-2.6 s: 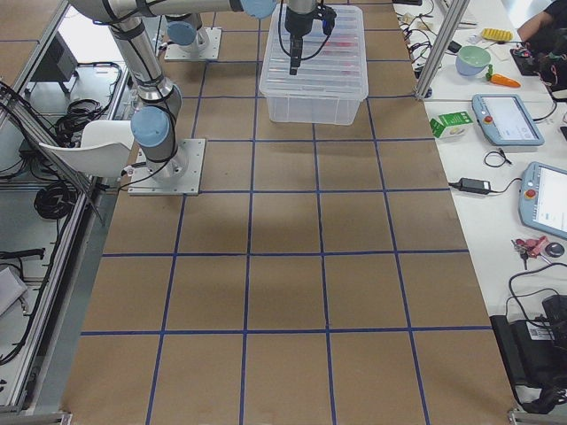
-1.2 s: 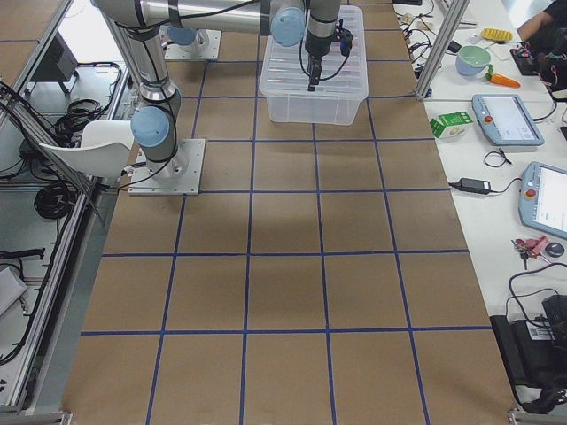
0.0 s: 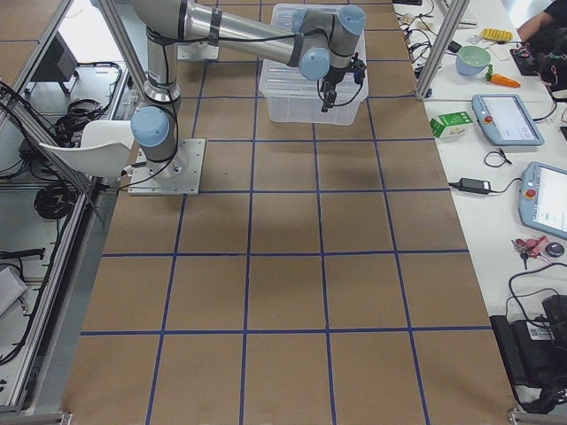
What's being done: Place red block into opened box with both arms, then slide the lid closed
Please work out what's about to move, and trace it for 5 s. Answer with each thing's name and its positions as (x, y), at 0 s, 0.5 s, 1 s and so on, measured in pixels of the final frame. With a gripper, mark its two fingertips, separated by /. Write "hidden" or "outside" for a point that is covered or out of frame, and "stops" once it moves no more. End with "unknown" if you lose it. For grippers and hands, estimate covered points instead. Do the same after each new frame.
clear plastic lid: (315, 50) (315, 54) (316, 57) (316, 60) (316, 66) (316, 70) (316, 73) (316, 77) (316, 81) stops
robot's right gripper: (323, 93)/(324, 111) (324, 96)/(325, 114) (326, 100)/(327, 118) (328, 106)/(329, 124) (329, 111)/(331, 130) (329, 116)/(332, 134) (329, 121)/(332, 140) (329, 126)/(333, 145) (329, 130)/(333, 149) (328, 130)/(332, 150) (331, 120)/(335, 140)

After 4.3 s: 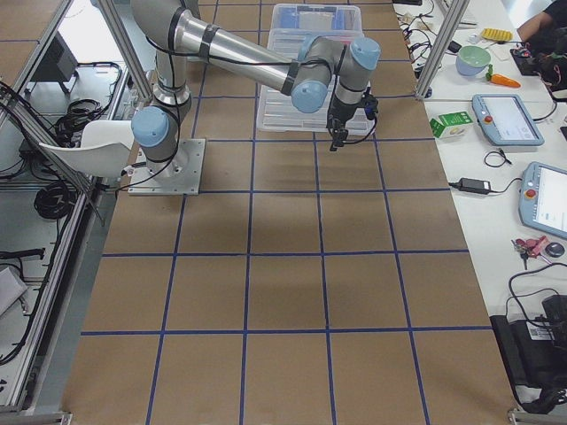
robot's left gripper: outside outside outside outside (303, 4)/(310, 11) (303, 11)/(311, 18) (305, 18)/(309, 21) (308, 11)/(311, 14) outside outside (310, 15)/(311, 18)
robot's right gripper: (329, 130)/(332, 150) (329, 128)/(333, 147) (331, 109)/(335, 129) (325, 100)/(328, 120) (322, 111)/(324, 132) (321, 118)/(322, 139) (319, 120)/(320, 142) (314, 124)/(315, 145) stops

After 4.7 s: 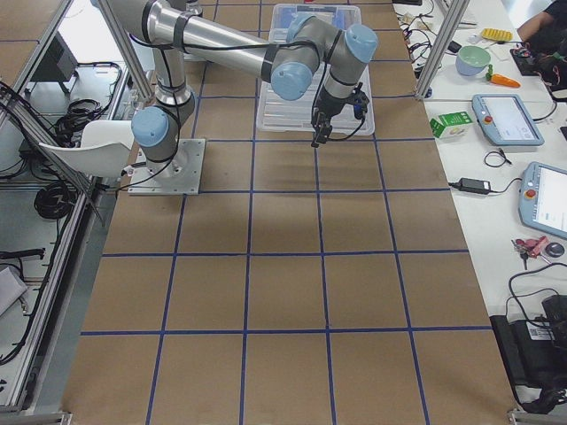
robot's left gripper: outside/(312, 2) (310, 21)/(311, 25) (307, 34)/(308, 38) (305, 40)/(305, 44) (303, 43)/(304, 47) (304, 39)/(305, 47) (307, 21)/(309, 32) outside/(312, 1) outside stops
robot's right gripper: (314, 125)/(314, 146) (313, 125)/(313, 146) (314, 125)/(314, 146) (314, 125)/(314, 146) (314, 125)/(314, 146) (315, 124)/(314, 145) (314, 124)/(313, 145) (313, 127)/(312, 148) (312, 133)/(311, 154) (308, 134)/(306, 155) (308, 131)/(305, 152)

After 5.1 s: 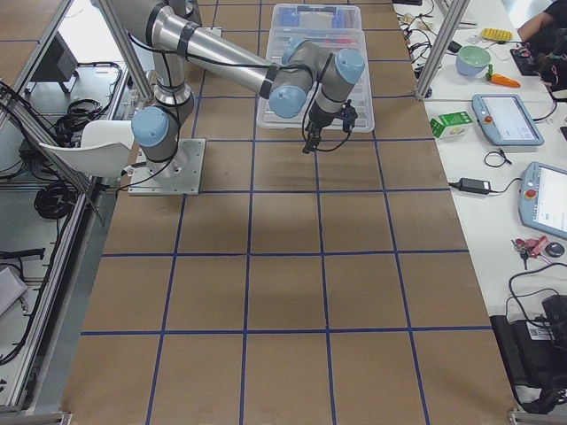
clear plastic lid: (315, 80) (315, 72) (314, 64) (314, 59) (314, 55) stops
robot's right gripper: (308, 130)/(305, 151) (307, 123)/(306, 143) (306, 114)/(306, 133) (306, 104)/(305, 122) (305, 101)/(305, 119) (305, 100)/(304, 118) (305, 99)/(304, 117) (312, 88)/(312, 106) (314, 69)/(314, 87) (306, 62)/(306, 79) (304, 60)/(305, 78)

